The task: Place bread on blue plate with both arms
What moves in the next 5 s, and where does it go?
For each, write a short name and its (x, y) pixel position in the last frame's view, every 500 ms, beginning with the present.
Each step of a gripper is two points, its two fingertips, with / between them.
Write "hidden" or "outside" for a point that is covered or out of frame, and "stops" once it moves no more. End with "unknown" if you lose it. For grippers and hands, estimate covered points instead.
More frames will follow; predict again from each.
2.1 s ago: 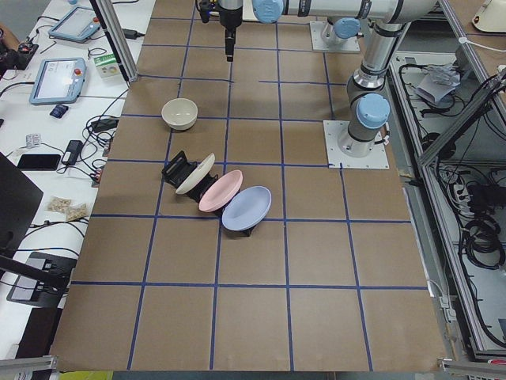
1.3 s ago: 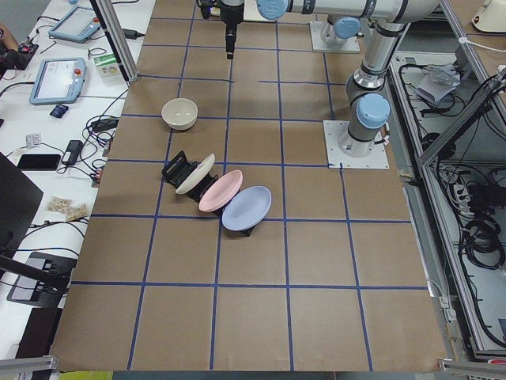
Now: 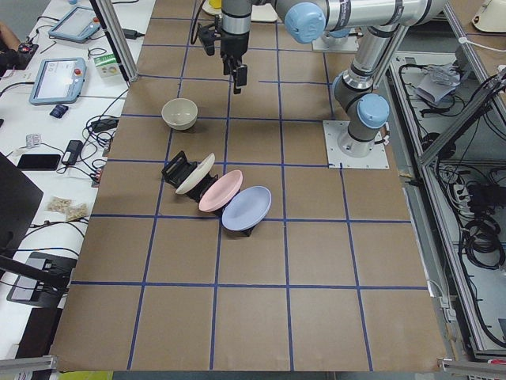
blue plate: (247, 208) (247, 208) (247, 208) (247, 208) (247, 208) (247, 208) (247, 207) (247, 206) (247, 187) (247, 160) (245, 129)
right gripper: (237, 93)/(244, 85) (244, 146)/(251, 137) (251, 198)/(258, 190) (254, 213)/(260, 205) (254, 216)/(260, 208) (256, 215)/(259, 210) (257, 212)/(259, 209) (258, 209)/(260, 206) (260, 191)/(262, 188) (263, 167)/(265, 164) (260, 139)/(262, 136)

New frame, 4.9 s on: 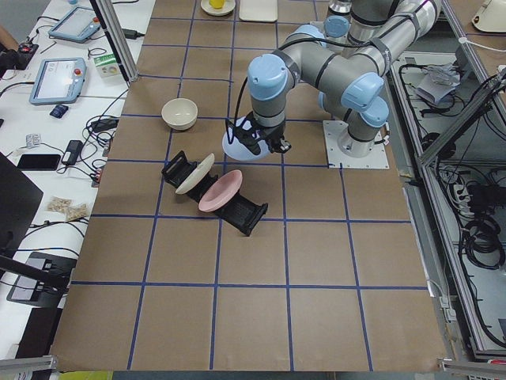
blue plate: (247, 139) (233, 92) (228, 75) (230, 77) stops
yellow ridged bread: hidden hidden hidden hidden (247, 2) (237, 18) (231, 33) (231, 48) (231, 64) (231, 71) (230, 74)
right gripper: (265, 148)/(267, 145) (241, 103)/(242, 101) (232, 86)/(233, 84) (233, 88)/(233, 86) (233, 90)/(233, 87) (230, 91)/(231, 87) (228, 88)/(229, 82) (228, 78)/(228, 72) (227, 67)/(227, 62) stops
left gripper: outside outside outside outside outside outside (229, 34)/(230, 30) (229, 49)/(230, 45) (229, 64)/(230, 60) (227, 66)/(229, 62) (224, 59)/(226, 54)

